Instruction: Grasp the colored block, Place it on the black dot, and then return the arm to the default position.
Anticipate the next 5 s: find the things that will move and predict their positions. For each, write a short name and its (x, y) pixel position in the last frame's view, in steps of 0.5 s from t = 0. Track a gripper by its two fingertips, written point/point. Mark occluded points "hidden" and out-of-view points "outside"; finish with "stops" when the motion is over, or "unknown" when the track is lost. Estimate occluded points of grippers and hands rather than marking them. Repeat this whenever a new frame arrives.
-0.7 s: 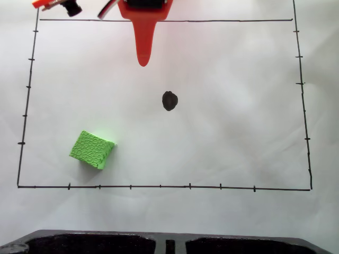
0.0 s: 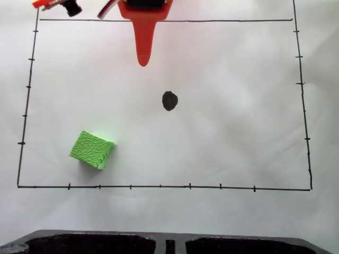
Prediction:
green block: (93, 150) (93, 150) (93, 150) (93, 150) (93, 150) (93, 150) (93, 150) (91, 148) (110, 134) (141, 113) (166, 95)
orange gripper: (143, 65)/(144, 62) (127, 60)/(129, 58) (97, 69)/(101, 67) (61, 119)/(80, 96) (49, 161)/(86, 116) (63, 173)/(102, 124) (77, 177)/(109, 130) (84, 170)/(103, 134) (107, 153)/(117, 124) (141, 132)/(145, 104) (168, 113)/(167, 86)

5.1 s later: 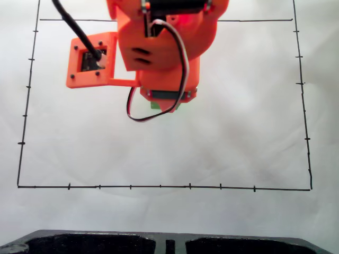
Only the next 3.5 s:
green block: (165, 93) (165, 101) stops
orange gripper: (167, 111)/(166, 85) (168, 118)/(166, 86) (167, 134)/(166, 72) (185, 100)/(163, 47) (157, 33)/(157, 31) (154, 45)/(155, 42) (152, 57)/(153, 54) (150, 66)/(151, 63)

